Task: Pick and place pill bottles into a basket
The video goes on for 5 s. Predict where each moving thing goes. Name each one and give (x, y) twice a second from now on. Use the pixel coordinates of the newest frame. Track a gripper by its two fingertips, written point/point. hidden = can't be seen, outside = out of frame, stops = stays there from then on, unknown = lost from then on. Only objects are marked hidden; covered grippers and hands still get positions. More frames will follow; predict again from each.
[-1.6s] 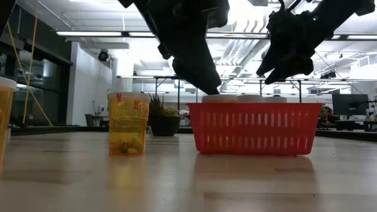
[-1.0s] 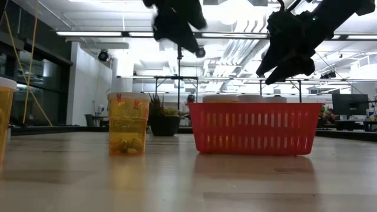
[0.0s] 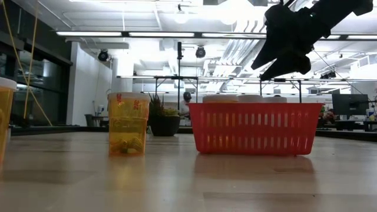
robot's left gripper: outside outside (11, 70)/outside (11, 72)/outside outside (15, 76)/outside (30, 90)/outside (29, 118)/outside (31, 127)/outside (35, 125)/outside (31, 122)/outside
robot's right gripper: (252, 69)/(261, 79) (252, 70)/(260, 81) (252, 70)/(260, 82) (256, 74)/(264, 85) (257, 75)/(265, 86) (259, 77)/(267, 88) (261, 79)/(269, 89) stops

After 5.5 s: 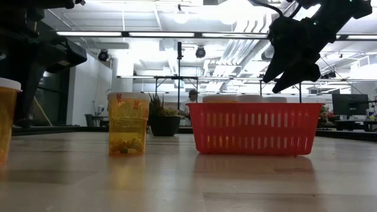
slim amber pill bottle: (5, 122) (90, 82) (175, 42) (243, 13) (243, 31) (244, 48) (243, 67) (238, 88) (235, 101) (230, 120) (229, 124)
robot's left gripper: (26, 122)/outside (94, 37)/outside (215, 16)/outside (243, 12)/outside (247, 18)/outside (256, 36)/(268, 13) (242, 64)/(252, 50) (241, 84)/(250, 74) (240, 98)/(249, 89) (239, 99)/(251, 86) (187, 60)/(194, 37)
robot's right gripper: (264, 82)/(273, 92) (274, 59)/(281, 71) (284, 73)/(292, 79) (301, 90)/(311, 92) (286, 67)/(296, 72) (276, 40)/(280, 54) (279, 38)/(282, 53) (281, 42)/(284, 56) (282, 44)/(285, 57) stops

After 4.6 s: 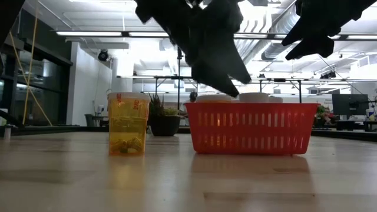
robot's left gripper: (237, 94)/(250, 80) (174, 57)/(179, 33) (138, 18)/outside outside outside (158, 9)/outside (147, 47)/(149, 32) (151, 25)/outside (141, 76)/(121, 44) (148, 104)/(132, 85) (143, 126)/(126, 115)
robot's right gripper: (283, 46)/(286, 58) (282, 45)/(285, 58) (275, 35)/(279, 51) (269, 17)/(270, 35) (270, 17)/(271, 36) (271, 20)/(272, 38) (271, 26)/(274, 42) (274, 30)/(276, 46) (276, 36)/(278, 49) (278, 41)/(280, 52) (279, 42)/(281, 54)

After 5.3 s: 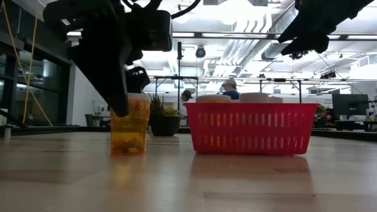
amber bottle with red-lettered cap: (130, 124) (131, 124) (137, 112) (142, 101) (171, 75) (227, 36) (257, 40) (276, 61) (278, 88) (279, 101) (280, 122)
white pill bottle: (253, 122) (253, 122) (253, 122) (253, 122) (253, 122) (253, 122) (253, 122) (252, 122) (246, 122) stops
robot's left gripper: (143, 125)/(128, 116) (149, 121)/(137, 111) (153, 117)/(142, 106) (149, 113)/(139, 102) (183, 70)/(181, 47) (231, 39)/(241, 12) (260, 40)/(275, 12) (273, 60)/(290, 37) (273, 82)/(291, 64) (269, 84)/(289, 68) (278, 44)/(299, 16)
robot's right gripper: (279, 42)/(282, 54) (279, 42)/(282, 54) (282, 47)/(286, 59) (294, 62)/(300, 71) (296, 67)/(305, 74) (298, 69)/(307, 75) (298, 70)/(307, 75) (298, 69)/(307, 75) (299, 70)/(308, 75) (299, 70)/(308, 75) (297, 67)/(305, 73)

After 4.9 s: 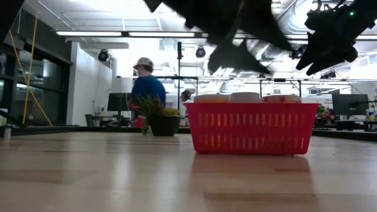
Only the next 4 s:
robot's left gripper: (271, 75)/(294, 52) outside outside (114, 14)/(112, 12) (100, 21)/(99, 19) (98, 37)/(97, 35) (99, 45)/(98, 44) (100, 52)/(99, 51) (100, 53)/(99, 51)
robot's right gripper: (299, 70)/(308, 75) (290, 44)/(295, 52) (295, 19)/(295, 32) (298, 26)/(298, 36) (300, 9)/(299, 11) (289, 32)/(289, 32) (287, 47)/(287, 47) (287, 61)/(287, 61) (288, 55)/(288, 55)

